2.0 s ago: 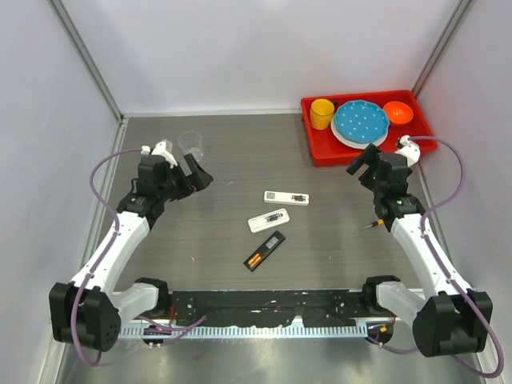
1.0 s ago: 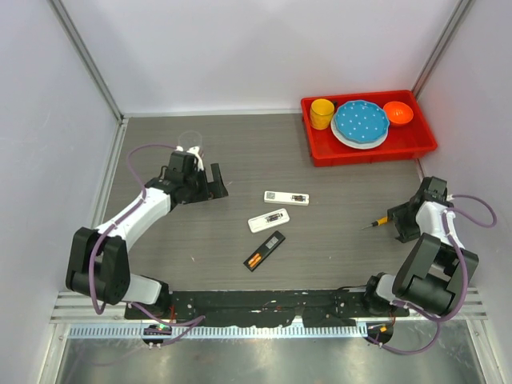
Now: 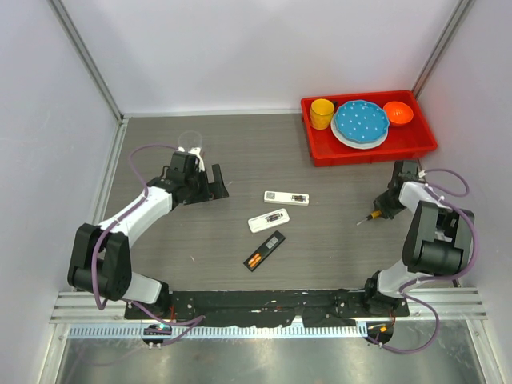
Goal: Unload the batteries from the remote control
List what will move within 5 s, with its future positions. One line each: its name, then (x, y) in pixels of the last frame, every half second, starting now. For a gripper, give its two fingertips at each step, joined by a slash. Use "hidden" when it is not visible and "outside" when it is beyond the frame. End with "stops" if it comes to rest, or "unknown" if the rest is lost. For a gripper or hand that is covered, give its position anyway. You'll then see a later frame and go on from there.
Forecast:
orange-handled screwdriver: (372, 216) (340, 202) (291, 179) (293, 173) (285, 170) (270, 168) (255, 165) (255, 166) (257, 169) (258, 172) (259, 175)
robot's left gripper: (204, 199)/(227, 194) (210, 192)/(232, 187) (253, 178)/(269, 179) (285, 185)/(296, 188) (290, 188)/(290, 188) (252, 180)/(252, 180) (252, 183)/(252, 183) (256, 187)/(256, 187) (252, 179)/(260, 186) (262, 177)/(262, 177) (262, 180)/(263, 181)
robot's right gripper: (377, 211)/(380, 216) (343, 194)/(347, 196) (291, 173)/(295, 174) (292, 165)/(296, 166) (289, 165)/(297, 168) (282, 160)/(301, 163) (261, 160)/(268, 160) (254, 156)/(254, 156) (257, 158)/(258, 158) (255, 163)/(258, 163) (259, 165)/(265, 160)

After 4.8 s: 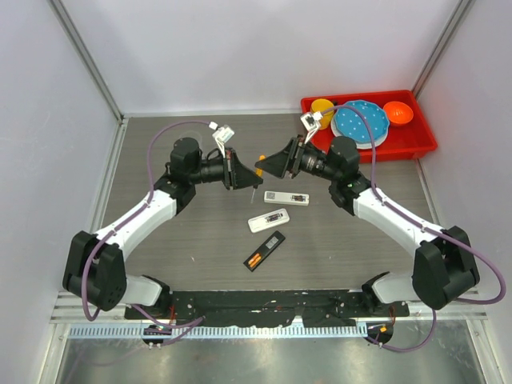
orange-handled screwdriver: (258, 174) (260, 175) (261, 177) (276, 179) (291, 189) (294, 191) (303, 190) (310, 193) (313, 197) (311, 201) (311, 205)
black remote control: (264, 250) (264, 250) (264, 250) (264, 250) (264, 250) (264, 250) (272, 247) (290, 234) (298, 227) stops
orange battery: (256, 261) (256, 261) (256, 261) (256, 261) (256, 261) hidden hidden (287, 234) (287, 234) (287, 234) hidden
orange battery: (254, 258) (254, 258) (254, 258) (254, 258) (254, 258) hidden hidden (286, 231) (286, 231) (286, 231) hidden
robot's left gripper: (262, 179)/(263, 180) (264, 182)/(264, 183) (264, 180)/(265, 187) (244, 187)/(260, 196) (252, 233)/(272, 247) (247, 255)/(264, 267) (260, 254)/(266, 260) (284, 228)/(294, 239) (270, 232)/(285, 249) (278, 228)/(290, 243) (279, 229)/(287, 240)
robot's right gripper: (257, 164)/(265, 159) (260, 169)/(261, 165) (259, 167)/(260, 166) (276, 165)/(279, 164) (296, 177)/(299, 178) (296, 179)/(299, 179) (306, 176)/(309, 176) (318, 177)/(321, 178) (317, 183)/(320, 183) (315, 187)/(318, 188) (315, 189)/(318, 190)

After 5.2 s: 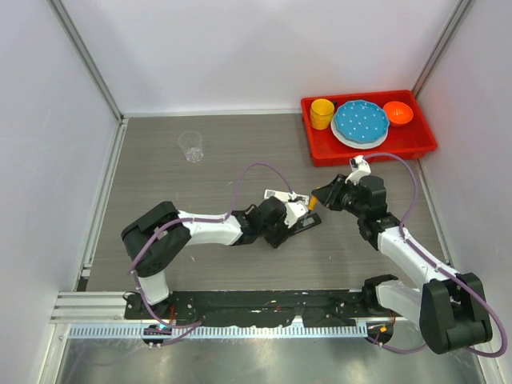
robot's right gripper: (314, 192)/(317, 193) (307, 197)/(310, 197) (308, 195)/(311, 195) (308, 195)/(311, 195) (306, 198)/(309, 198) (308, 198)/(311, 199) (306, 202)/(309, 202) (305, 203)/(308, 203) (310, 200)/(314, 200) (308, 201)/(312, 202) (307, 202)/(310, 202)

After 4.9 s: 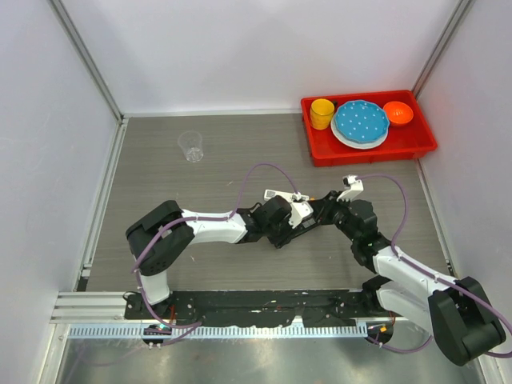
robot's left gripper: (284, 233)/(290, 241) (284, 233)/(290, 241) (284, 233)/(290, 241) (284, 233)/(290, 241) (283, 233)/(289, 242) (281, 235)/(292, 249) (271, 220)/(284, 230) (268, 223)/(282, 232) (268, 221)/(281, 230) (275, 227)/(286, 232) (280, 227)/(289, 232)
robot's right gripper: (307, 202)/(310, 202) (307, 203)/(310, 203) (306, 203)/(308, 203) (304, 199)/(306, 200) (299, 206)/(301, 207) (308, 197)/(311, 197) (310, 201)/(313, 202) (307, 206)/(310, 206) (309, 206)/(312, 207) (317, 204)/(320, 206) (309, 208)/(312, 210)

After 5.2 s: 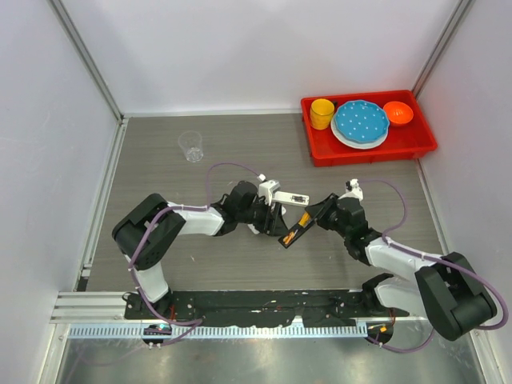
orange-handled screwdriver: (302, 222) (288, 217) (282, 215) (292, 205) (305, 204) (306, 209) (307, 214) (308, 221) (307, 225) (306, 225) (303, 222)
orange battery: (290, 238) (283, 238) (289, 238) (294, 255) (294, 273) stops
orange battery: (288, 236) (282, 235) (282, 235) (282, 234) (285, 237) hidden hidden (297, 243) (297, 243) (296, 241) (293, 237)
robot's left gripper: (281, 227)/(289, 232) (281, 227)/(289, 231) (276, 215)/(285, 221) (273, 223)/(282, 228) (277, 232)/(287, 239) (290, 242)/(298, 248) (293, 241)/(299, 245) (291, 244)/(291, 244) stops
robot's right gripper: (307, 209)/(310, 211) (292, 204)/(295, 206) (281, 206)/(284, 207) (297, 189)/(300, 190) (311, 190)/(314, 191) (309, 196)/(313, 197) (312, 198)/(315, 199) (312, 206)/(315, 207) (310, 211)/(313, 212) stops

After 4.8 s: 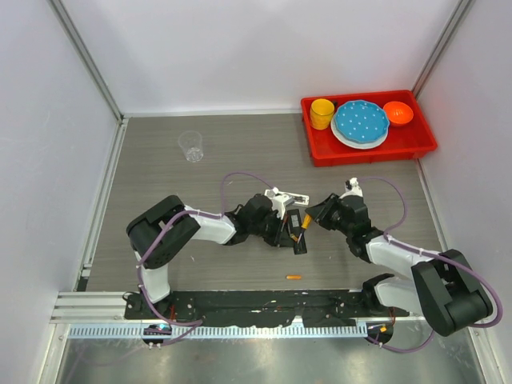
orange-handled screwdriver: (305, 225) (300, 217) (295, 208) (295, 201) (296, 201) (296, 200) (286, 202) (278, 201) stops
rounded white remote control: hidden hidden hidden (267, 219) (267, 218) (263, 218) (261, 230) (260, 238) (264, 234) (269, 231) (270, 229)
orange battery: (293, 237) hidden hidden (284, 223) (284, 223) (284, 223) (284, 223) (284, 223) (285, 223) (288, 222) (290, 222)
robot's left gripper: (293, 244)/(293, 244) (293, 244)/(293, 244) (288, 239)/(289, 239) (267, 214)/(286, 225) (246, 216)/(266, 230) (253, 216)/(264, 224) (246, 234)/(257, 242) (242, 237)/(260, 249) (247, 239)/(258, 246) (254, 231)/(269, 242) (253, 234)/(265, 243)
robot's right gripper: (307, 211)/(309, 212) (305, 209)/(308, 210) (297, 195)/(300, 197) (298, 186)/(301, 187) (299, 186)/(302, 187) (299, 185)/(302, 186) (289, 183)/(291, 183) (278, 183)/(281, 184) stops

